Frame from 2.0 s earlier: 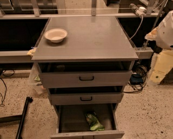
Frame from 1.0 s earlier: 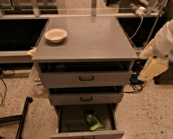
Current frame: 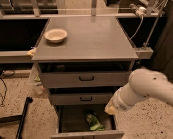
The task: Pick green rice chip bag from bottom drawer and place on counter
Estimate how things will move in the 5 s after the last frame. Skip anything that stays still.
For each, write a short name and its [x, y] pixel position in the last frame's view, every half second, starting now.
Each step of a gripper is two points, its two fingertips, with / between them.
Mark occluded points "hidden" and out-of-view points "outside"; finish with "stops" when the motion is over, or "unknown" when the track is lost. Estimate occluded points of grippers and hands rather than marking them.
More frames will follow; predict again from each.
robot gripper: [105, 108]/[105, 111] [104, 109]/[103, 112] [99, 116]/[99, 119] [92, 111]/[92, 114] [88, 113]/[88, 116] [89, 113]/[89, 116] [90, 115]/[89, 118] [91, 116]/[90, 120] [93, 115]/[88, 123] [95, 113]/[87, 126] [96, 114]/[88, 125]

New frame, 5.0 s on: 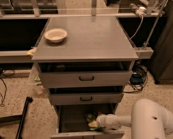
green rice chip bag: [94, 122] [95, 122] [96, 123] [97, 121] [97, 116] [99, 113] [100, 113] [101, 114] [103, 116] [105, 116] [105, 110]
robot gripper: [96, 114]/[88, 125] [95, 118]/[92, 122] [96, 119]/[95, 121] [97, 117]/[96, 119] [98, 111]/[97, 114] [100, 108]/[99, 111] [101, 108]/[100, 110] [102, 109]/[101, 112] [103, 111]/[103, 114] [105, 110]/[105, 114] [105, 105]/[105, 108]

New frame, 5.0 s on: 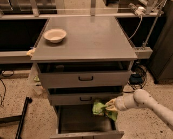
green rice chip bag: [105, 110] [104, 99] [104, 97] [104, 97] [107, 95] [109, 93] [109, 89] [112, 63] [115, 46] [111, 42] [105, 37]
robot gripper: [105, 105]/[105, 108] [105, 93]/[105, 97] [105, 91]/[104, 94] [105, 90]/[105, 94] [107, 88]/[107, 92] [109, 85]/[109, 90] [110, 80]/[110, 85] [112, 53]/[112, 59] [115, 34]/[115, 41] [111, 31]/[111, 37] [104, 27]/[104, 32]

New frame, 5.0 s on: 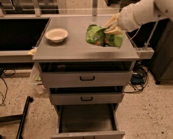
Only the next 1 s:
green rice chip bag: [105, 37] [101, 36] [101, 36]
robot gripper: [104, 27]/[104, 32] [101, 27]/[101, 32] [100, 27]/[100, 31]

